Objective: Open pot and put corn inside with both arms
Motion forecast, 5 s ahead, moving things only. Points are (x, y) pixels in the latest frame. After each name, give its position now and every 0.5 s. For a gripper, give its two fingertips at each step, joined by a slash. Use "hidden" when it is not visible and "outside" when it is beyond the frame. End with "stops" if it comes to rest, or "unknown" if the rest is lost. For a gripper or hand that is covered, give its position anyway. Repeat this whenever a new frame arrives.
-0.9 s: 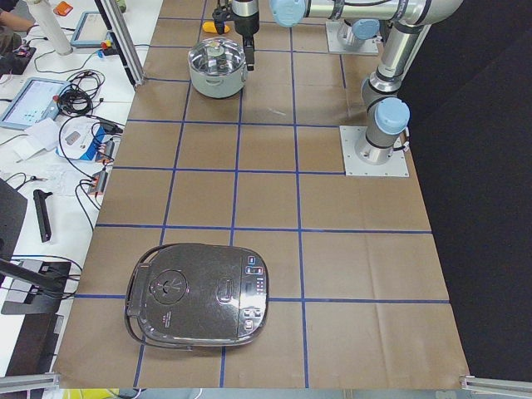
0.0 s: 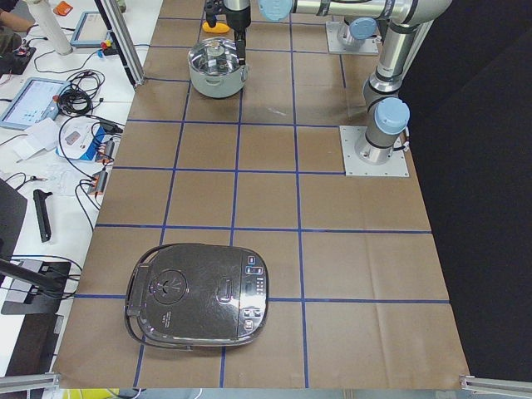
glass pot lid: (217, 56) (217, 56) (217, 56) (217, 56) (217, 56) (214, 57) (208, 60) (205, 70) (207, 98) (208, 125) (209, 142)
yellow corn cob: (215, 27) (215, 27) (215, 27) (215, 25) hidden hidden hidden hidden hidden hidden (215, 66)
right gripper: (242, 65)/(242, 58) (218, 47)/(218, 41) (213, 48)/(213, 42) (213, 52)/(213, 46) (213, 54)/(213, 49) (210, 55)/(210, 51) (205, 56)/(205, 52) (202, 65)/(202, 61) (203, 93)/(204, 88) (205, 121)/(205, 115) (209, 129)/(210, 122)
left gripper: outside outside outside (214, 27)/(214, 23) (213, 22)/(213, 18) (213, 18)/(213, 14) (213, 18)/(213, 14) (213, 22)/(213, 17) (213, 35)/(213, 31) (213, 49)/(213, 44) (214, 58)/(214, 52)

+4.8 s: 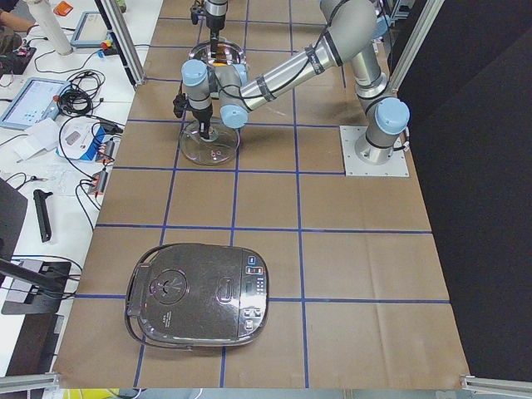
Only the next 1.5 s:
right gripper: (205, 139)/(206, 131) (216, 113)/(216, 105) (226, 87)/(226, 79) (237, 69)/(237, 62)

